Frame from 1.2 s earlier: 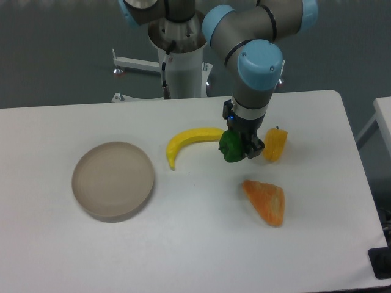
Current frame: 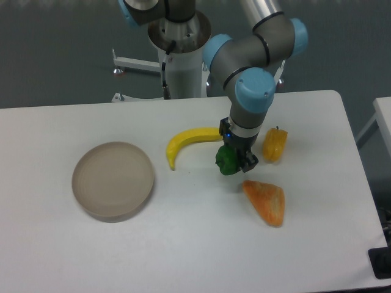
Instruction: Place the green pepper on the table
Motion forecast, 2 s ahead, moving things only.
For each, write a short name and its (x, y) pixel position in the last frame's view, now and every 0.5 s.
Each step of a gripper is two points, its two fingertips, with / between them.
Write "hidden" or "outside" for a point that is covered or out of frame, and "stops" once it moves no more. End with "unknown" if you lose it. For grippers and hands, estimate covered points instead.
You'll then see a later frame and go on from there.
green pepper: (230, 161) (218, 163) stops
gripper: (235, 162)/(233, 158) (225, 166)/(219, 156) (230, 171)/(215, 146) (235, 167)/(217, 141) (253, 163)/(238, 135)

